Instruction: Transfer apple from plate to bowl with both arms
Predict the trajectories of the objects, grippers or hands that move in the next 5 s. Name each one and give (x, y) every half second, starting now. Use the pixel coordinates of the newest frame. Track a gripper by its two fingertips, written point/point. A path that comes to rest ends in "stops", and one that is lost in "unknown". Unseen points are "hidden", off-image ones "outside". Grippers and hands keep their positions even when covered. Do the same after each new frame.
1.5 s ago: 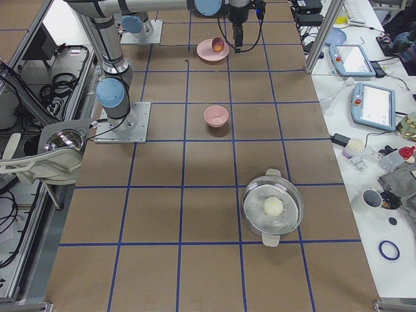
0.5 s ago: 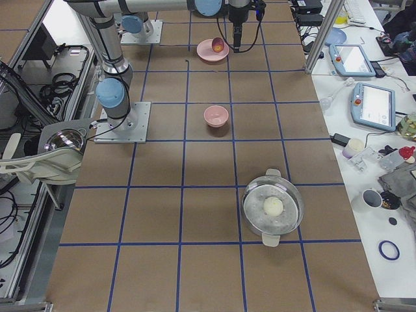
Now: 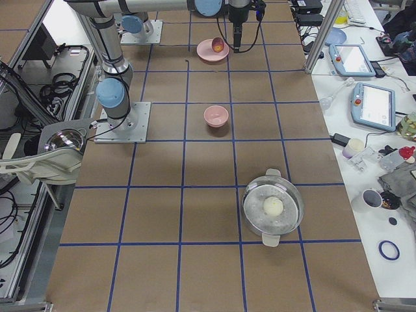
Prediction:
small pink bowl: (216, 116) (216, 116) (216, 116) (216, 116) (216, 116) (216, 116) (216, 116) (216, 116) (216, 115) (224, 104) (231, 93)
right gripper: (237, 53)/(236, 43) (237, 53)/(236, 43) (237, 53)/(236, 43) (236, 64)/(236, 55) (236, 85)/(236, 75) (236, 105)/(235, 95) (232, 115)/(231, 105) (227, 123)/(226, 114) (223, 129)/(222, 120) (227, 116)/(226, 110) (230, 103)/(230, 100)

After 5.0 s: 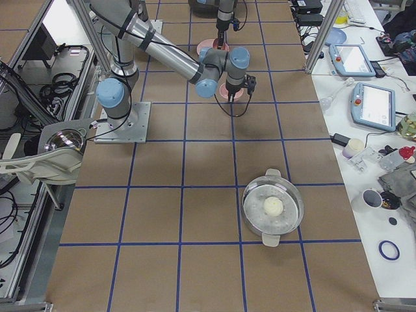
red apple: (218, 45) hidden hidden hidden hidden hidden (219, 74) (219, 78) stops
small pink bowl: (231, 92) (225, 85) (218, 79) stops
left gripper: (220, 49)/(220, 41) (221, 50)/(221, 41) (223, 50)/(223, 42) (222, 49)/(222, 41) (220, 55)/(220, 46) (219, 67)/(219, 59) (219, 76)/(219, 68) (219, 78)/(219, 68) outside outside outside
right gripper: (231, 102)/(231, 99) (224, 94)/(224, 92) (218, 87)/(218, 84) (218, 90)/(218, 82) (230, 106)/(230, 96) (235, 90)/(234, 80) (236, 72)/(236, 62) (234, 56)/(233, 47) (234, 49)/(234, 40) (237, 47)/(236, 38) (238, 49)/(237, 39)

